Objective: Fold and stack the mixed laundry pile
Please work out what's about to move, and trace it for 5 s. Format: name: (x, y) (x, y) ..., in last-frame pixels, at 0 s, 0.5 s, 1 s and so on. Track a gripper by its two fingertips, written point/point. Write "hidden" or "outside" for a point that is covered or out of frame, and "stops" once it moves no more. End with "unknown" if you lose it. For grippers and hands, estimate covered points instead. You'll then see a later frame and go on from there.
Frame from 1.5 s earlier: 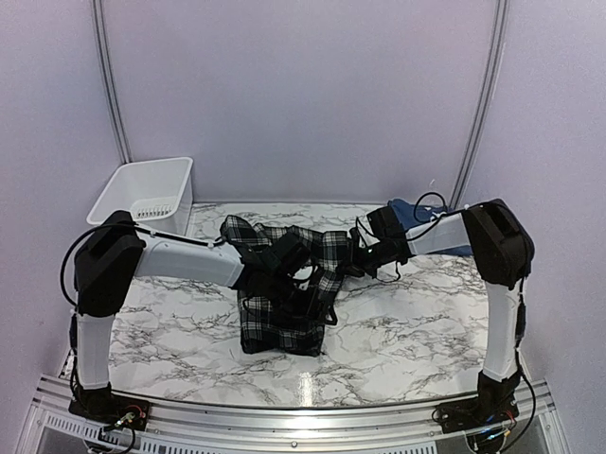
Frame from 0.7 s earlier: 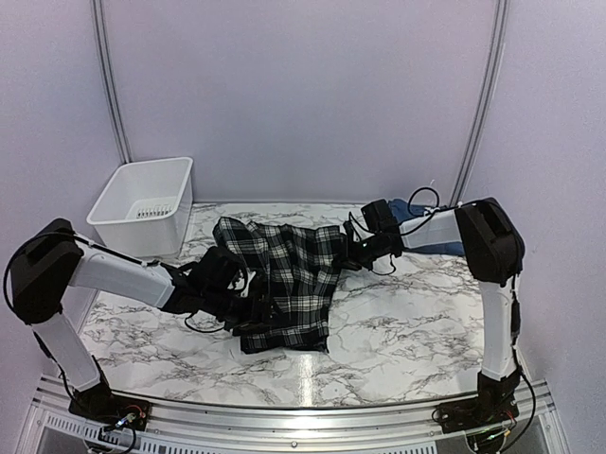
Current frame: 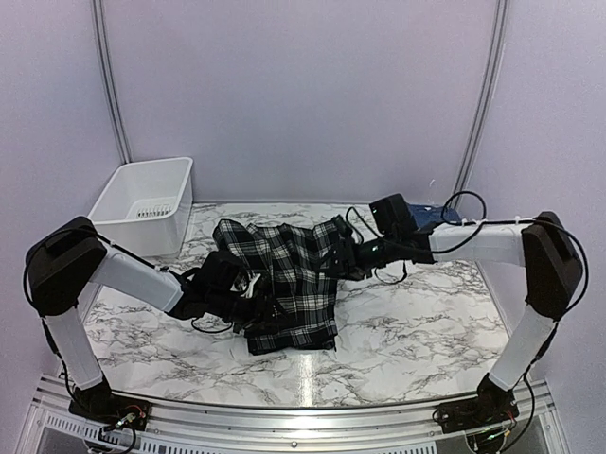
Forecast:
black and white plaid garment: (286, 282) (287, 283) (289, 283) (291, 283) (294, 285) (298, 291) (298, 291) (298, 291) (297, 292) (296, 298) (294, 308)
robot's left gripper: (278, 331)/(292, 323) (276, 317)/(290, 307) (266, 290)/(278, 279) (255, 260)/(265, 248) (239, 233)/(254, 223) (242, 263)/(265, 279) (261, 333)/(271, 366) (285, 342)/(289, 367) (294, 346)/(294, 346) (289, 345)/(289, 345) (285, 312)/(285, 312)
robot's right gripper: (316, 267)/(325, 273) (301, 328)/(309, 330) (304, 332)/(311, 333) (305, 333)/(311, 333) (312, 338)/(319, 338) (313, 281)/(319, 283) (302, 256)/(309, 258) (297, 279)/(303, 281) (295, 279)/(302, 280) (282, 260)/(286, 261) (274, 347)/(277, 347)

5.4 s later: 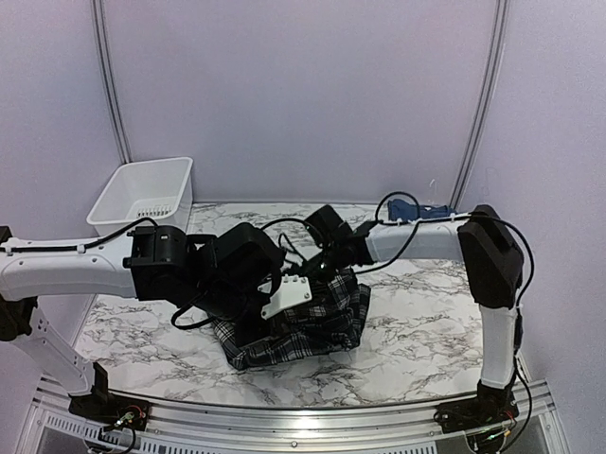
black and white plaid garment: (292, 323) (293, 324) (289, 330) (287, 331) (285, 328) (285, 328) (285, 328) (287, 309) (287, 302) (286, 297) (281, 292)
robot's left gripper: (287, 330)/(287, 330) (286, 337)/(286, 337) (287, 299)/(287, 299) (282, 302)/(282, 302) (255, 258)/(275, 281) (254, 278)/(281, 274) (265, 314)/(288, 301) (269, 291)/(287, 280) (271, 275)/(293, 267) (273, 281)/(293, 271) (249, 242)/(278, 251)
robot's right gripper: (267, 304)/(272, 303) (281, 270)/(289, 269) (282, 305)/(286, 305) (289, 272)/(296, 274) (339, 240)/(346, 244) (312, 273)/(318, 277) (306, 313)/(315, 318) (312, 299)/(320, 305) (304, 255)/(311, 264) (308, 276)/(314, 284) (326, 247)/(333, 254)

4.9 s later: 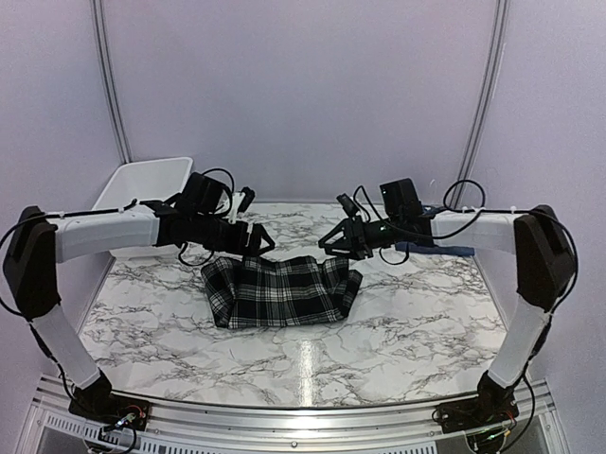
black and white plaid garment: (281, 291) (282, 293) (285, 294) (286, 296) (277, 302) (284, 287) (306, 250) (339, 219) (372, 206) (402, 197) (414, 213)
robot's left gripper: (247, 245)/(274, 248) (300, 286)/(315, 316) (320, 310)/(324, 326) (324, 319)/(325, 323) (321, 316)/(322, 320) (313, 301)/(321, 323) (261, 268)/(289, 296) (249, 269)/(281, 290) (251, 274)/(282, 296) (250, 271)/(280, 293) (245, 274)/(275, 295)
robot's right gripper: (321, 245)/(327, 252) (364, 297)/(373, 307) (362, 307)/(374, 322) (339, 291)/(351, 315) (307, 291)/(317, 311) (306, 298)/(306, 299) (335, 237)/(336, 237) (372, 199)/(373, 199) (401, 195)/(402, 195) (426, 186)/(427, 186) (442, 212)/(447, 214)

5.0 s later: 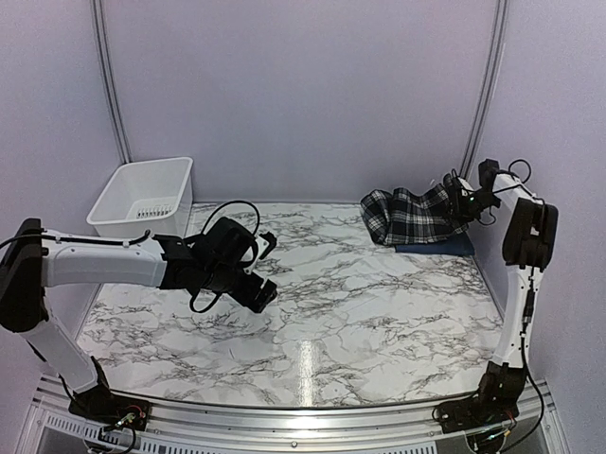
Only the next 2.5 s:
robot's left gripper: (245, 274)/(275, 295) (242, 262)/(273, 280) (233, 252)/(266, 264) (214, 238)/(247, 238) (189, 218)/(221, 212) (174, 220)/(207, 214)
robot's right gripper: (443, 216)/(450, 218) (460, 203)/(479, 207) (439, 194)/(454, 200) (442, 228)/(457, 236) (441, 158)/(464, 165) (377, 214)/(400, 214)

